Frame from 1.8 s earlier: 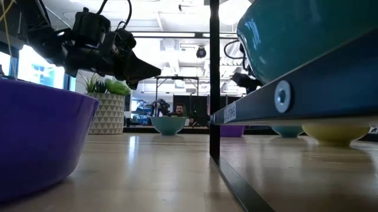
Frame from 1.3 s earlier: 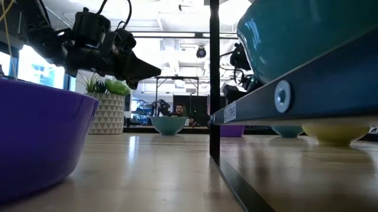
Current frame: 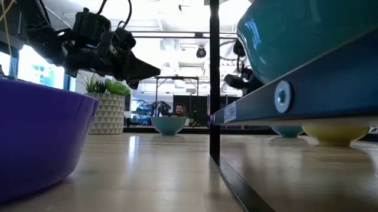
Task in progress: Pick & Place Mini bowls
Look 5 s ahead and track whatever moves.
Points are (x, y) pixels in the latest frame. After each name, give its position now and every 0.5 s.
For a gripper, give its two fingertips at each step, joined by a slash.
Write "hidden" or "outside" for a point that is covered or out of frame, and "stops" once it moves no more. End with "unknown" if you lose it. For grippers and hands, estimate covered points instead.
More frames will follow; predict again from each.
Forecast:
robot's right gripper: (243, 120)/(244, 120) (276, 88)/(276, 88) (350, 68)/(350, 68) outside outside outside outside outside outside outside outside

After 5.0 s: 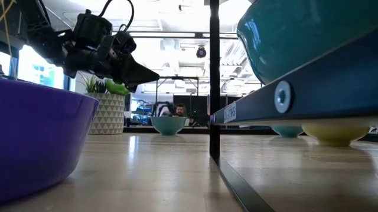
robot's left gripper: (159, 77)/(159, 77) (159, 77)/(159, 77) (158, 76)/(158, 75) (158, 79)/(157, 78) (165, 85)/(165, 85) (163, 74)/(163, 73) (91, 86)/(91, 86) (41, 93)/(41, 93) (33, 118)/(33, 120) (37, 125)/(37, 126) (92, 90)/(92, 90)
robot's right gripper: outside outside (318, 57)/(318, 57) (237, 40)/(237, 40) (237, 44)/(237, 44) (238, 46)/(238, 46) (238, 51)/(238, 51) stops

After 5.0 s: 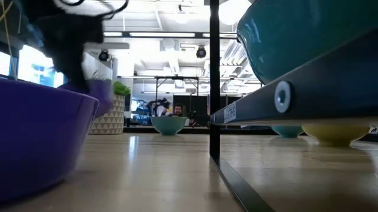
small purple bowl: (85, 99) (139, 103) (183, 108) (208, 116) (202, 126) (214, 126) (212, 126) (212, 127) (214, 128) (218, 129) (223, 129)
robot's left gripper: (92, 90)/(92, 90) (155, 84)/(155, 84) (195, 99)/(195, 99) (210, 102)/(211, 100) (209, 85)/(210, 83) (191, 82)/(191, 82) (170, 80)/(170, 80) (160, 82)/(160, 82) (158, 85)/(158, 85) stops
robot's right gripper: (238, 50)/(238, 50) (238, 50)/(238, 50) (238, 51)/(238, 51) (238, 52)/(238, 52) (238, 55)/(238, 55) (236, 80)/(236, 80) (234, 86)/(234, 86) (236, 91)/(233, 91) (248, 137)/(234, 130) (238, 144)/(231, 140) (234, 146)/(234, 146)

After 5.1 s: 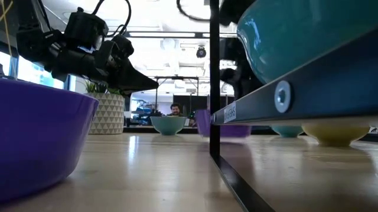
robot's right gripper: (234, 137)/(234, 137) (273, 58)/(273, 58) outside outside outside outside outside outside outside (347, 56)/(347, 56) (244, 68)/(244, 68)

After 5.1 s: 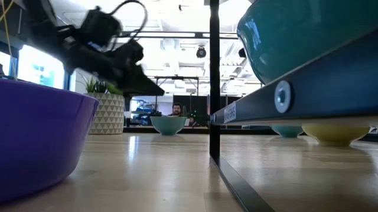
small teal bowl: (288, 127) (288, 127) (288, 127) (288, 127) (288, 127) (288, 127) (287, 127) (280, 126) (260, 125) (239, 123) (227, 124)
robot's left gripper: (165, 94)/(165, 94) (172, 94)/(174, 93) (175, 107)/(179, 109) (177, 106)/(179, 106) (185, 90)/(186, 90) (172, 94)/(172, 94) (175, 88)/(175, 87) (167, 84)/(167, 83) (162, 84)/(163, 84) (167, 78)/(167, 77) (166, 80)/(167, 80)
robot's right gripper: (240, 65)/(240, 65) (239, 61)/(239, 61) (242, 61)/(242, 61) (246, 80)/(246, 80) (285, 109)/(293, 111) (307, 122)/(317, 124) (302, 131)/(311, 133) (297, 135)/(299, 136) (270, 120)/(270, 120) (241, 120)/(241, 120) (234, 127)/(235, 127)

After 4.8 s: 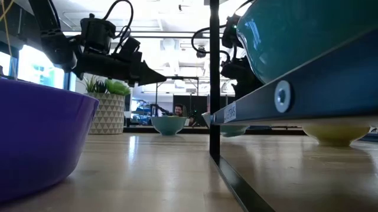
small teal bowl: (227, 122) (226, 125) (227, 127) (230, 127) (230, 127) (230, 127) (233, 127) (237, 120) (244, 89) hidden hidden
robot's left gripper: (167, 78)/(167, 78) (166, 81)/(166, 81) (167, 81)/(167, 80) (167, 87)/(167, 87) stops
robot's right gripper: (234, 127)/(234, 127) (233, 127)/(233, 127) (233, 133)/(235, 134) (230, 112)/(235, 114) (242, 99)/(245, 102) (249, 129)/(243, 122) (248, 142)/(245, 139) (243, 134)/(243, 133) (247, 98)/(246, 98) (279, 19)/(278, 21) outside

